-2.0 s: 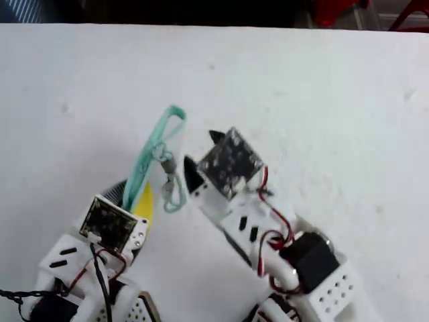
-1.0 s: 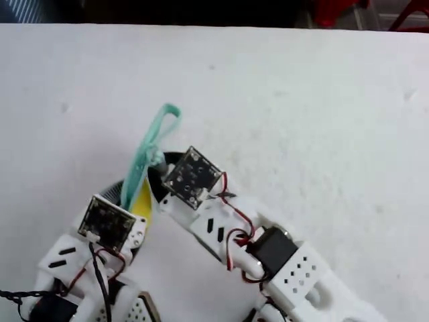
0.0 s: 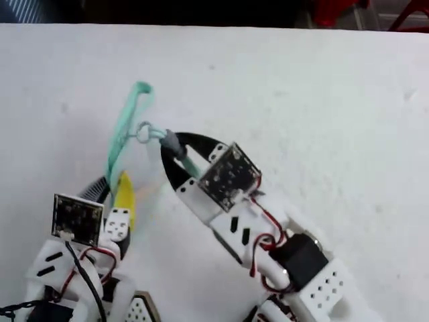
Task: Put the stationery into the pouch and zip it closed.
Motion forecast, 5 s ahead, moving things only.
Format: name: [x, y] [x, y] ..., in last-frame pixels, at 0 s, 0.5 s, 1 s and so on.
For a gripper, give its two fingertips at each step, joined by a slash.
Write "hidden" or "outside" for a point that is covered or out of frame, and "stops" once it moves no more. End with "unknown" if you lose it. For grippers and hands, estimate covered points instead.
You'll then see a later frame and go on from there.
clear pouch with mint trim: [129, 145] [132, 147] [136, 148] [141, 149] [141, 149] [141, 148] [141, 149] [141, 148] [141, 147] [139, 147] [137, 154]
left gripper: [114, 171]/[124, 171] [118, 171]/[128, 171] [122, 172]/[132, 171] [126, 172]/[137, 172] [127, 171]/[137, 171] [127, 171]/[138, 171] [127, 174]/[137, 174] [127, 173]/[137, 174] [127, 173]/[137, 173] [128, 173]/[137, 174] [131, 171]/[141, 174]
right gripper: [162, 144]/[172, 133] [157, 108]/[166, 98] [167, 76]/[175, 69] [186, 59]/[194, 53] [186, 57]/[193, 51] [184, 52]/[191, 46] [239, 59]/[256, 54] [202, 77]/[223, 70] [166, 95]/[191, 87] [135, 114]/[162, 105] [133, 123]/[148, 118]

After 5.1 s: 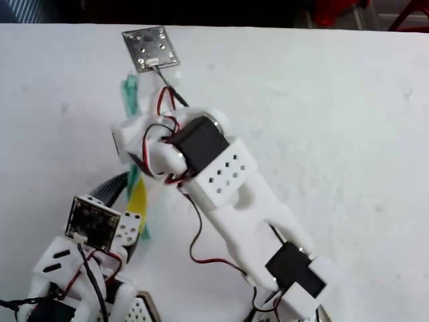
clear pouch with mint trim: [137, 156] [168, 148] [177, 126] [202, 140] [217, 158] [214, 169] [212, 176] stops
left gripper: [132, 171]/[141, 174] [94, 166]/[139, 170] [62, 162]/[104, 148] [55, 159]/[96, 139] [65, 156]/[103, 138] [69, 154]/[105, 138] [77, 150]/[111, 138] [96, 142]/[107, 141] [87, 142]/[90, 143] [58, 153]/[61, 155] [25, 223]/[29, 224]
right gripper: [134, 125]/[145, 121] [168, 105]/[175, 103] [195, 90]/[202, 87] [244, 111]/[251, 109] [270, 138]/[276, 136] [264, 155]/[290, 147] [262, 164]/[295, 153] [269, 153]/[289, 147] [303, 118]/[311, 115] [306, 124]/[311, 123] [369, 282]/[376, 278]

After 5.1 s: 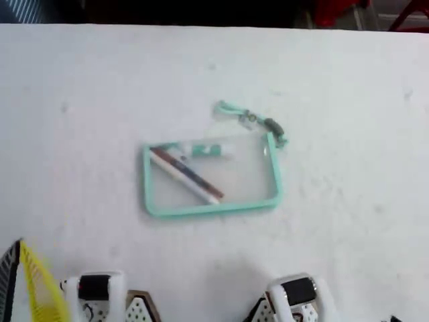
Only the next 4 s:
left gripper: [19, 240]/[22, 240] [42, 213]/[46, 214] [57, 183]/[60, 184] [94, 168]/[97, 168] [111, 177]/[114, 177] [118, 193]/[121, 194] [120, 205]/[123, 206] stops
right gripper: [385, 321]/[393, 316] [342, 285]/[349, 282] [347, 280]/[355, 279] [305, 197]/[312, 195] [276, 175]/[282, 174] [262, 189]/[268, 188] [260, 222]/[265, 220] stops

